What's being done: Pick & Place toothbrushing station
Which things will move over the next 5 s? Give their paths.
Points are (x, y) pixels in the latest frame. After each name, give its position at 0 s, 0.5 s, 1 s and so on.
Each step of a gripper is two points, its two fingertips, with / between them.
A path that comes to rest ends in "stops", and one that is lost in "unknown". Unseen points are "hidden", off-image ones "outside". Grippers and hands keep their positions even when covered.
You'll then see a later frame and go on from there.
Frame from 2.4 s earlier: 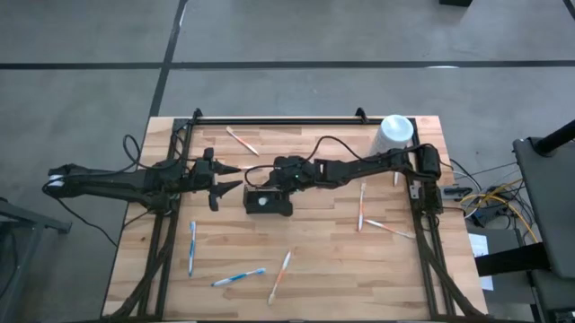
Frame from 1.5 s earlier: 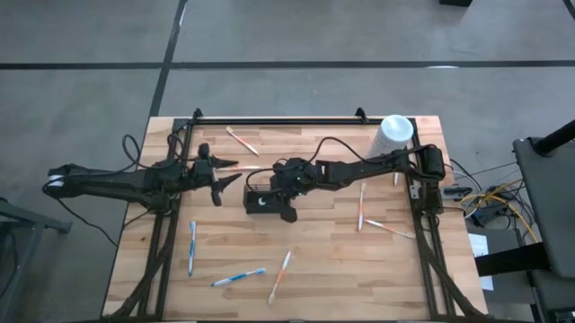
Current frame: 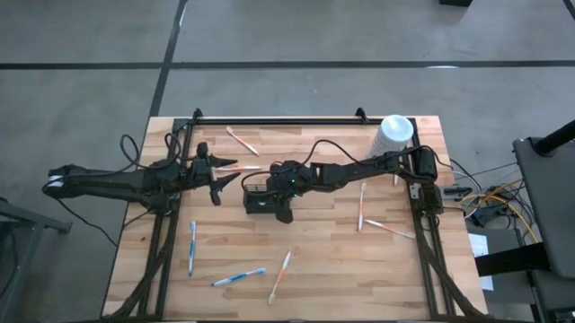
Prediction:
robot's left gripper: (234, 159)/(238, 170) (234, 159)/(238, 170) (234, 159)/(238, 170) (234, 159)/(238, 170) (234, 159)/(238, 170) (234, 159)/(238, 170) (234, 159)/(238, 170) (234, 159)/(238, 170) (231, 154)/(235, 165) (224, 150)/(229, 161) (222, 155)/(225, 167)
robot's right gripper: (260, 202)/(260, 202) (261, 202)/(261, 202) (263, 201)/(263, 201) (263, 198)/(263, 198) (263, 193)/(263, 193) (262, 192)/(262, 192) (262, 189)/(262, 189) (260, 188)/(260, 188) (270, 169)/(270, 169) (322, 158)/(322, 158) (345, 165)/(346, 165)

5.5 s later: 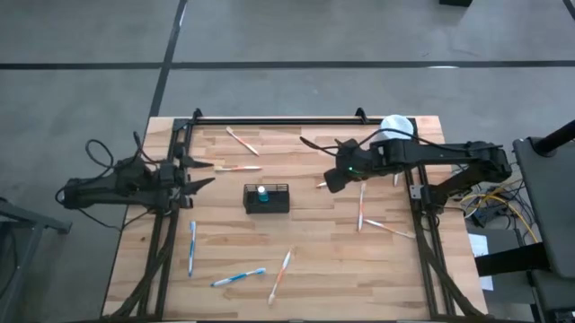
robot's left gripper: (217, 167)/(219, 179) (220, 172)/(221, 184) (225, 178)/(225, 189) stops
robot's right gripper: (338, 173)/(338, 173) (342, 167)/(342, 167) (345, 169)/(345, 169) (351, 178)/(351, 178) (364, 191)/(364, 191) (359, 188)/(359, 188) (361, 187)/(362, 187) (360, 188)/(366, 189) (359, 189)/(365, 191) (360, 189)/(362, 190) (359, 187)/(359, 188)

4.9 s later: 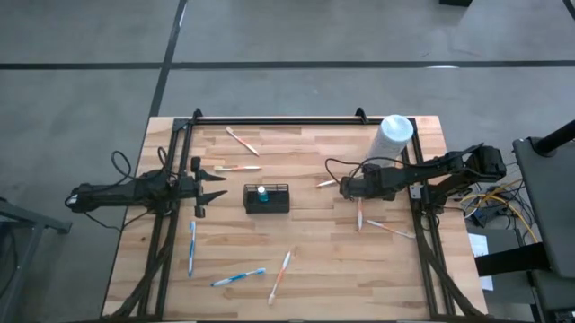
orange and white toothbrush: (360, 207) (346, 189) (326, 161) (304, 160) (283, 160) (279, 165) (280, 172) (279, 180) stops
robot's right gripper: (360, 189)/(360, 189) (346, 171)/(346, 171) (325, 151)/(325, 151) (310, 149)/(310, 149) (279, 154)/(279, 154) (277, 158)/(277, 158) (279, 163)/(279, 163) (277, 170)/(277, 170) stops

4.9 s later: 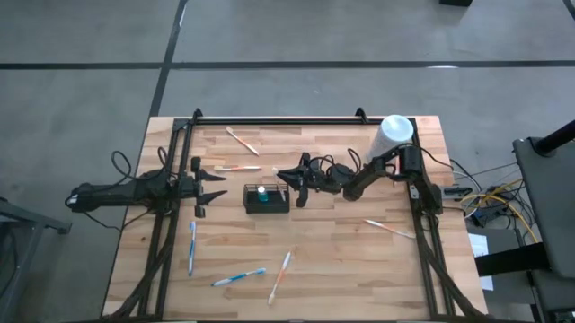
robot's right gripper: (277, 174)/(277, 173) (277, 174)/(277, 173) (276, 175)/(276, 171) (280, 163)/(282, 157) (306, 148)/(311, 145) (344, 158)/(347, 161) (360, 173)/(363, 176) (360, 173)/(364, 179) (360, 170)/(363, 176) (354, 172)/(358, 177) (354, 174)/(356, 176)

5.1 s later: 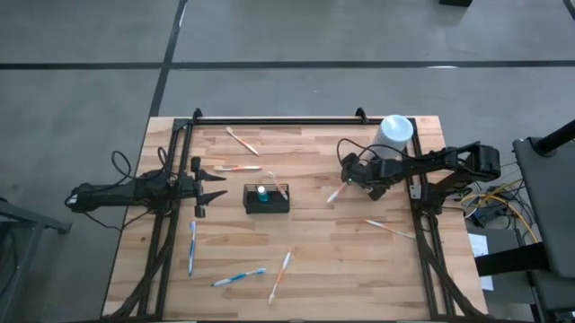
orange and white toothbrush: (344, 186) (341, 180) (333, 161) (319, 159) (313, 159) (300, 164) (288, 171) (284, 176) (285, 179) (283, 177) (282, 182)
robot's right gripper: (354, 174)/(356, 176) (355, 166)/(355, 167) (346, 143)/(346, 143) (324, 136)/(324, 135) (317, 145)/(317, 145) (305, 153)/(305, 153) (290, 160)/(290, 160) (285, 166)/(285, 166) (287, 168)/(287, 168) (284, 166)/(284, 166) (282, 170)/(282, 170)

